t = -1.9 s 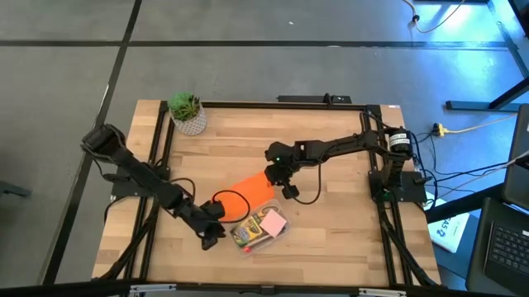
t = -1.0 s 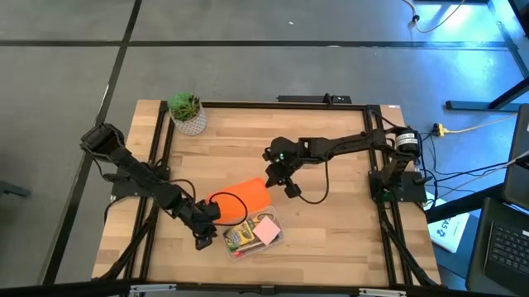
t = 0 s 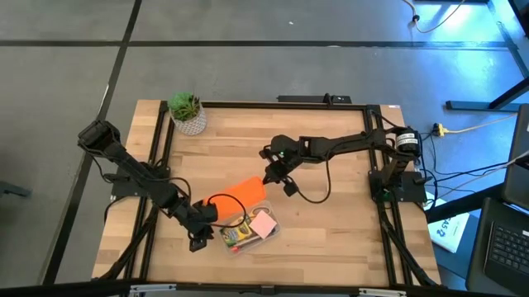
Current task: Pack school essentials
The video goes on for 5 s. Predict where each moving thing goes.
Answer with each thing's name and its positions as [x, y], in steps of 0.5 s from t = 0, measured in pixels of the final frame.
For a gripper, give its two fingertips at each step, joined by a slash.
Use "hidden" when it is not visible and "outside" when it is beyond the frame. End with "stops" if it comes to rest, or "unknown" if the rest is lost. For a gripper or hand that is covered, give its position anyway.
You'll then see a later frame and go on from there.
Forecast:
clear pencil box with orange lid: [242, 214] [241, 214] [241, 212] [241, 211] [239, 213] [234, 215] [233, 214] [237, 214] [238, 214] [238, 214] [232, 219]
robot's left gripper: [215, 232]/[215, 237] [215, 227]/[215, 232] [213, 229]/[213, 234] [215, 226]/[215, 231] [211, 217]/[211, 222] [209, 211]/[209, 216] [208, 206]/[208, 211] [209, 203]/[210, 208] [203, 200]/[204, 205] [202, 203]/[204, 209] [200, 200]/[201, 205]
robot's right gripper: [261, 187]/[261, 186] [263, 188]/[263, 188] [262, 186]/[262, 186] [260, 180]/[260, 180] [260, 185]/[260, 185] [262, 193]/[261, 193] [262, 198]/[262, 198] [273, 203]/[273, 203] [276, 188]/[276, 187] [271, 187]/[271, 186] [263, 190]/[263, 190]

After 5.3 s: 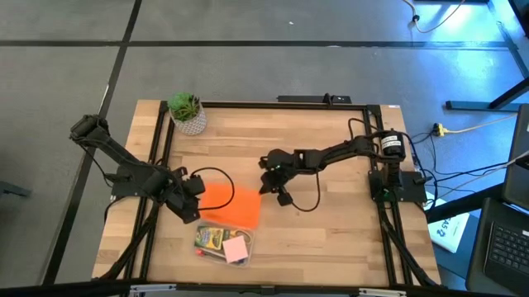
robot's left gripper: [198, 194]/[200, 200] [202, 189]/[204, 195] [189, 179]/[191, 184] [191, 191]/[192, 196] [194, 193]/[196, 198] [200, 220]/[200, 225] [199, 237]/[200, 242] stops
robot's right gripper: [259, 193]/[259, 193] [255, 195]/[254, 195] [253, 195]/[253, 194] [252, 197]/[252, 196] [248, 198]/[248, 197] [252, 193]/[251, 193] [253, 208]/[253, 208] [250, 205]/[250, 204] [258, 188]/[258, 188] [259, 194]/[259, 193] [253, 206]/[253, 205]

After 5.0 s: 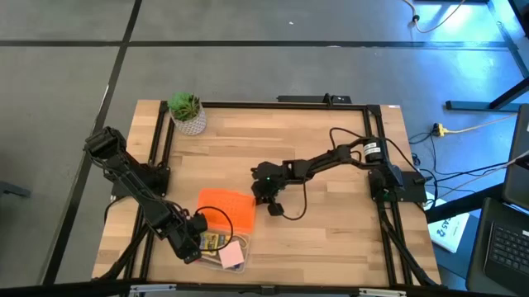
clear pencil box with orange lid: [223, 229] [222, 225] [225, 223] [226, 224] [224, 229] [222, 236] [224, 237] [233, 231] [241, 212] [242, 205] [242, 205]
robot's left gripper: [197, 240]/[198, 245] [197, 235]/[199, 240] [203, 224]/[205, 229] [203, 225]/[205, 229] [198, 221]/[199, 225] [200, 217]/[202, 221] [206, 240]/[208, 245] [216, 234]/[218, 239] [232, 198]/[234, 202] [226, 167]/[226, 167] [204, 154]/[204, 154]
robot's right gripper: [253, 206]/[253, 205] [245, 204]/[245, 204] [243, 204]/[243, 203] [241, 202]/[241, 202] [235, 213]/[235, 212] [245, 218]/[244, 218] [248, 222]/[248, 221] [254, 221]/[254, 221] [269, 198]/[269, 198] [298, 169]/[298, 169] [326, 155]/[326, 155]

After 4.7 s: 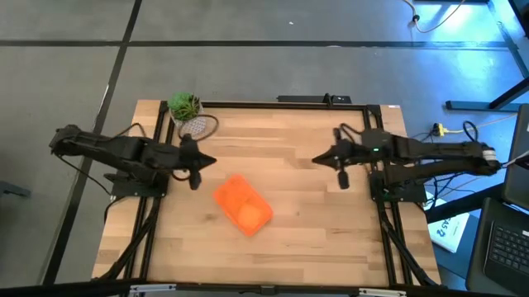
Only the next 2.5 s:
robot's left gripper: [217, 161]/[217, 161] [196, 151]/[196, 151] [191, 149]/[191, 149] [200, 156]/[200, 156] [205, 160]/[205, 160] [205, 160]/[205, 161]
robot's right gripper: [311, 161]/[311, 161] [331, 155]/[331, 155] [340, 153]/[340, 153] [331, 160]/[331, 160] stops

